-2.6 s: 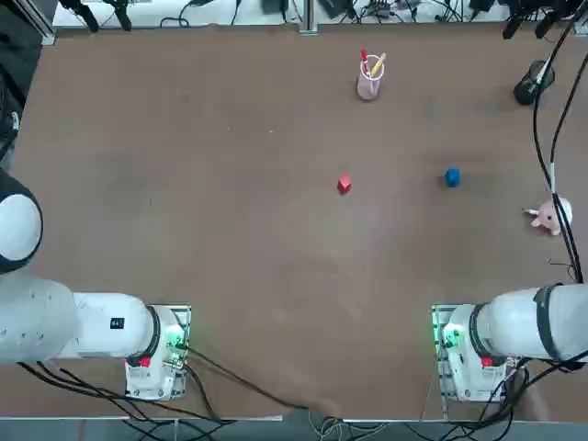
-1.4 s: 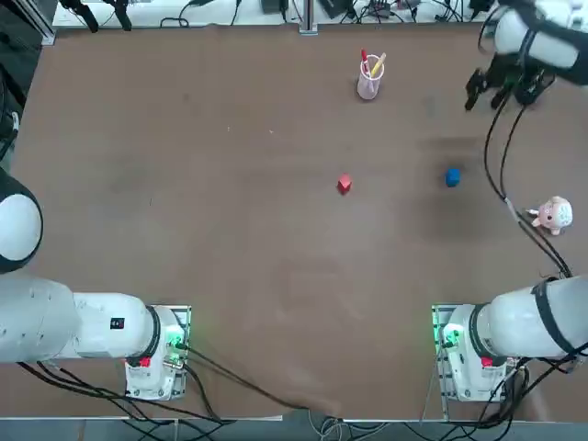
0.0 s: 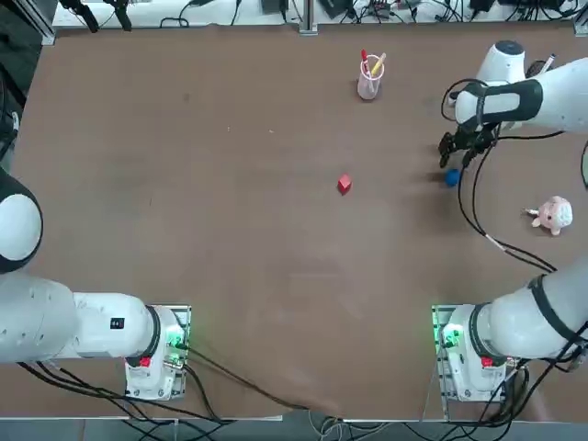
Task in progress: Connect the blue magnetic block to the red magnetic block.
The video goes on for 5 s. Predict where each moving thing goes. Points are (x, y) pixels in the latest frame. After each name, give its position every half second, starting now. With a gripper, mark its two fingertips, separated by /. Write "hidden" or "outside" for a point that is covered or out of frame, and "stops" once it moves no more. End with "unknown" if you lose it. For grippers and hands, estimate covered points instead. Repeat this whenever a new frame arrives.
blue magnetic block: (452, 177) (451, 177) (451, 177) (450, 168) (451, 146) (447, 152) stops
right gripper: (442, 166)/(465, 166) (442, 171)/(462, 170) (442, 175)/(458, 174) (442, 168)/(458, 167) (444, 147)/(458, 145) (441, 152)/(455, 151) (439, 146)/(459, 145) (449, 127)/(473, 126) (460, 115)/(486, 114) (467, 109)/(493, 109) (472, 104)/(500, 104)

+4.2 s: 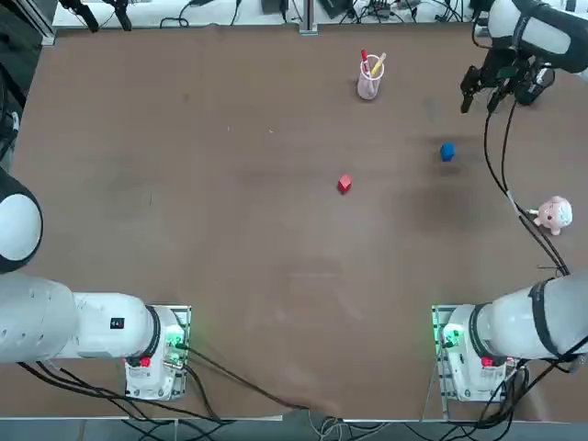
right gripper: (464, 112)/(490, 111) (469, 107)/(496, 106) (473, 97)/(501, 99) (486, 58)/(517, 58) (464, 42)/(495, 40) (405, 84)/(433, 77) (346, 126)/(370, 115) (334, 165)/(356, 157) (334, 182)/(354, 175) (337, 191)/(355, 183) (339, 192)/(351, 183)

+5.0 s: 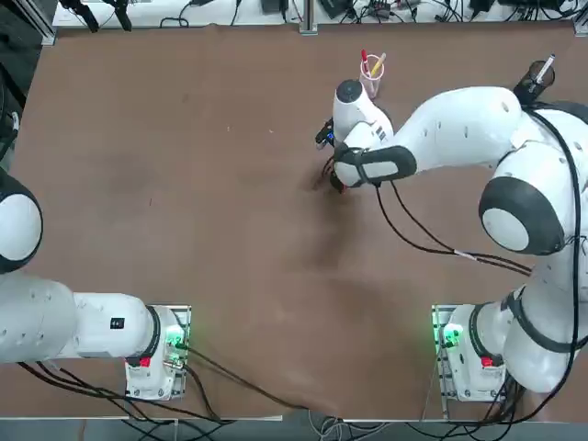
red magnetic block: (344, 184) (344, 185) (344, 184) (351, 165) (374, 146) (402, 128) (418, 132) (429, 145) (437, 152) stops
right gripper: (339, 192)/(351, 183) (339, 193)/(350, 183) (338, 191)/(349, 181) (344, 170)/(358, 166) (368, 147)/(380, 152) (397, 126)/(405, 140) (413, 127)/(419, 144) (424, 140)/(430, 157) (431, 145)/(437, 164) (433, 142)/(440, 164) (434, 130)/(443, 155)

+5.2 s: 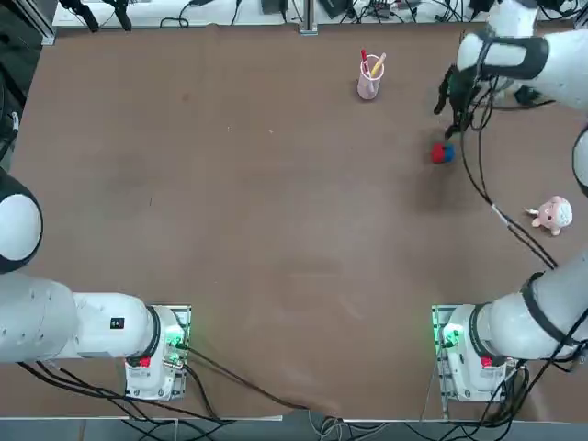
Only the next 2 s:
right gripper: (435, 114)/(447, 139) (447, 60)/(466, 85) (471, 34)/(498, 46) (495, 21)/(525, 24) (504, 17)/(535, 18)

